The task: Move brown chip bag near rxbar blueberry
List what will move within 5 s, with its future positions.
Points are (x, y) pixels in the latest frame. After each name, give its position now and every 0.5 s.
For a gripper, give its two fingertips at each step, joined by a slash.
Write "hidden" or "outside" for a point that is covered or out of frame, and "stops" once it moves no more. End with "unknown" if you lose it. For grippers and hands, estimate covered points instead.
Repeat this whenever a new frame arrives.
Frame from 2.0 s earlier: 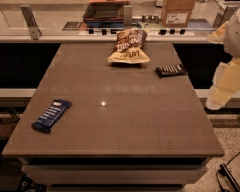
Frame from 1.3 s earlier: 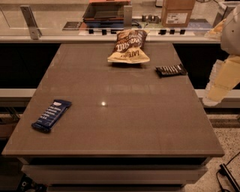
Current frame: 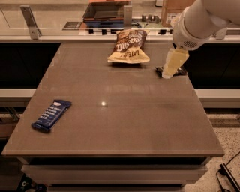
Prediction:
robot gripper with yellow fingers: (166, 76)/(172, 23) (165, 75)/(171, 23) (160, 70)/(168, 21) (154, 67)/(162, 21) (144, 66)/(151, 23) (138, 66)/(144, 25) (133, 67)/(139, 28) (132, 68)/(138, 30) (131, 68)/(137, 33) (129, 61)/(133, 41) (129, 56)/(131, 46)

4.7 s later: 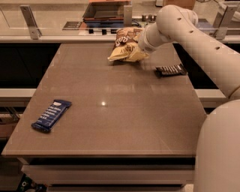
brown chip bag: (128, 45) (129, 43) (128, 43) (126, 43) (126, 45) (129, 50) (129, 56) (127, 64) (121, 73) (113, 81) (106, 86)
robot gripper with yellow fingers: (128, 59)/(132, 43) (129, 54)/(131, 47) (129, 52)/(130, 48) (128, 50)/(129, 46) (127, 48)/(129, 44) (131, 51)/(132, 47) (133, 57)/(134, 52) (131, 65)/(132, 59) (125, 75)/(126, 69) (119, 85)/(120, 78) (112, 92)/(113, 85)

